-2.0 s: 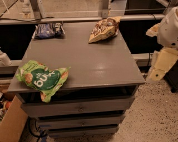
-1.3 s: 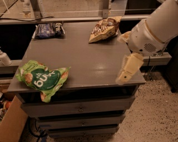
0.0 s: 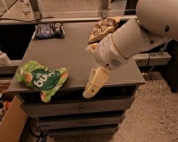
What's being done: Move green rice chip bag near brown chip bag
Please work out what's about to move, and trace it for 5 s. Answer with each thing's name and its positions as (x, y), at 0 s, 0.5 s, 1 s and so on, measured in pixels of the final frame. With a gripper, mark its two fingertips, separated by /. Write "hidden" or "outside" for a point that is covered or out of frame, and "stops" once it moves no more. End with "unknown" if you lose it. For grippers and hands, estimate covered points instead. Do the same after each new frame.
green rice chip bag: (43, 80) (43, 80) (43, 80) (43, 80) (42, 80) (41, 81) (41, 81) (47, 74) (54, 68) (62, 69) (79, 67)
robot gripper with yellow fingers: (86, 96)/(86, 49) (71, 99)/(74, 54) (55, 100)/(60, 58) (42, 101)/(49, 60) (35, 99)/(44, 64) (33, 96)/(41, 69) (34, 93)/(41, 75) (41, 86)/(46, 70) (47, 78)/(52, 64) (54, 78)/(59, 65) (71, 76)/(76, 64)

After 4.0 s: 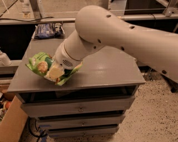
green rice chip bag: (54, 68) (62, 69) (79, 67) (95, 59) (104, 54) (109, 53) (117, 54) (124, 52) (121, 49) (117, 47) (115, 47)
robot gripper with yellow fingers: (47, 78)/(52, 64) (54, 78)/(59, 65) (71, 76)/(76, 64) (86, 68)/(91, 55) (94, 63)/(99, 51) (99, 61)/(104, 50) (107, 61)/(112, 50) (114, 59)/(119, 48) (112, 56)/(116, 45) (109, 54)/(113, 44) (108, 53)/(112, 43)

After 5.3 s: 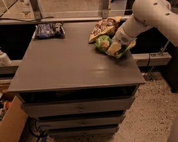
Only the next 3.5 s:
robot gripper with yellow fingers: (107, 53)/(111, 43) (107, 53)/(111, 43) (107, 54)/(111, 41) (109, 57)/(112, 38) (110, 59)/(113, 35) (117, 56)/(124, 29) (126, 52)/(138, 21) (137, 47)/(154, 14)

